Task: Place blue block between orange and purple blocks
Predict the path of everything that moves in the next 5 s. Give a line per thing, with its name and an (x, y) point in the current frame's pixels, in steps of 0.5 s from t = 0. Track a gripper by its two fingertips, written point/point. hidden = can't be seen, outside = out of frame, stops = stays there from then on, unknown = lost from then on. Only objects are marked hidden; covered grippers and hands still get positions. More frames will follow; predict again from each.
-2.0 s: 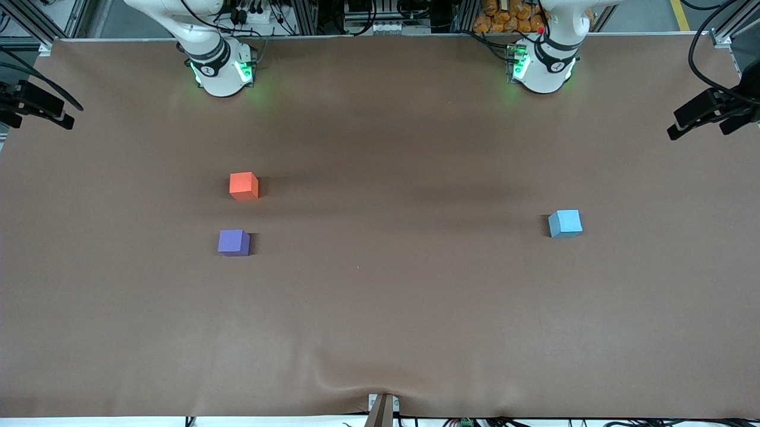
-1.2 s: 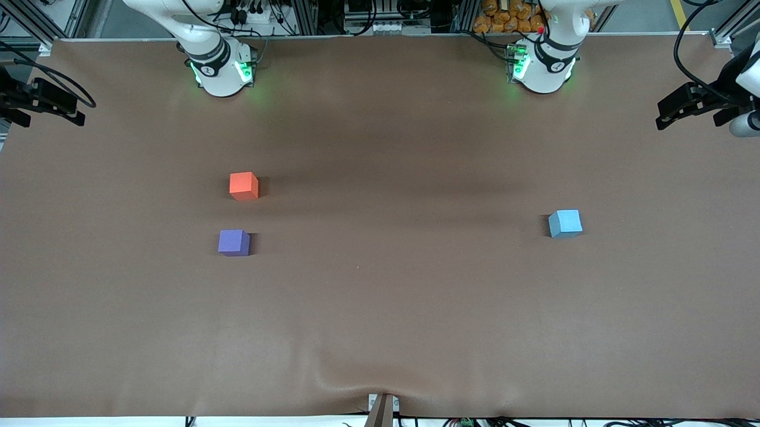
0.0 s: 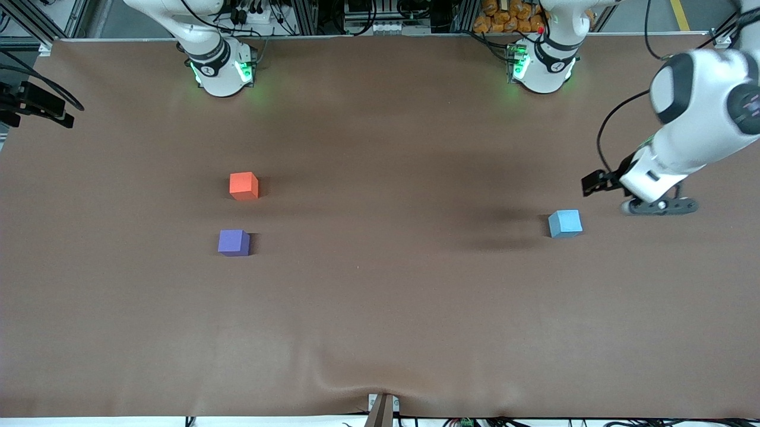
blue block: (565, 223) (565, 223) (565, 223) (567, 223) (550, 228) (503, 236) hidden hidden hidden (365, 218) (365, 218)
robot's left gripper: (585, 193)/(623, 193) (565, 211)/(599, 210) (555, 222)/(585, 220) (555, 224)/(583, 222) (553, 226)/(571, 226) (496, 232)/(514, 236) (412, 222)/(430, 226) (361, 212)/(378, 214) (355, 214)/(385, 215) (412, 215)/(451, 210) (506, 210)/(551, 204)
robot's right gripper: (20, 123)/(70, 123) (24, 124)/(74, 124) (38, 131)/(87, 130) (41, 133)/(89, 132) (41, 133)/(89, 133) (41, 134)/(89, 133) (42, 134)/(90, 134) (43, 136)/(91, 135) (74, 143)/(121, 141) (159, 171)/(205, 172) (278, 196)/(316, 202)

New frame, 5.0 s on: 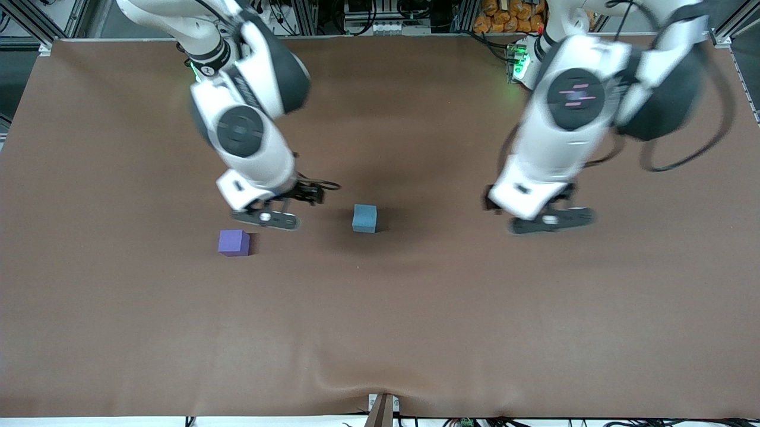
blue block: (365, 218) (365, 218) (357, 219) (342, 221) (328, 223) (291, 221) (246, 210) (235, 209) (236, 209) (239, 211) (242, 212)
robot's left gripper: (496, 210)/(541, 204) (583, 192)/(631, 186) (634, 166)/(682, 159) (640, 161)/(687, 156) (625, 153)/(674, 149) stops
robot's right gripper: (271, 194)/(310, 201) (329, 208)/(362, 216) (346, 222)/(377, 225) (353, 216)/(381, 219) (344, 220)/(363, 224) (260, 215)/(282, 218) (224, 206)/(245, 206) (221, 208)/(239, 206) (223, 207)/(241, 206) (227, 210)/(244, 209) (231, 213)/(248, 211)

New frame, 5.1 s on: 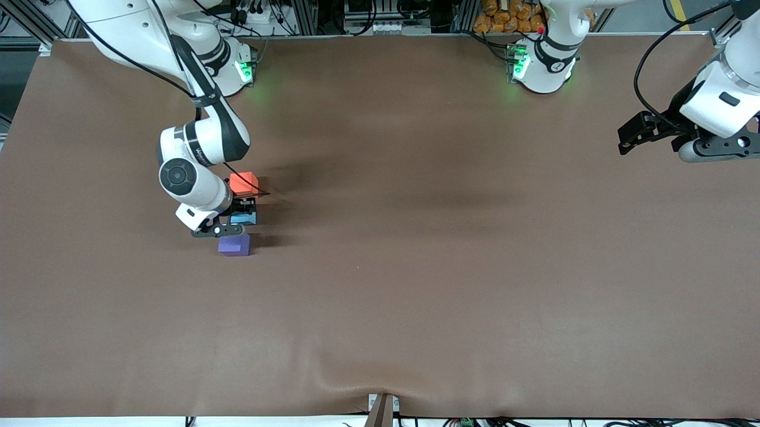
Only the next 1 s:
robot's right gripper: (230, 213)/(248, 211) (219, 211)/(251, 209) (187, 206)/(224, 204)

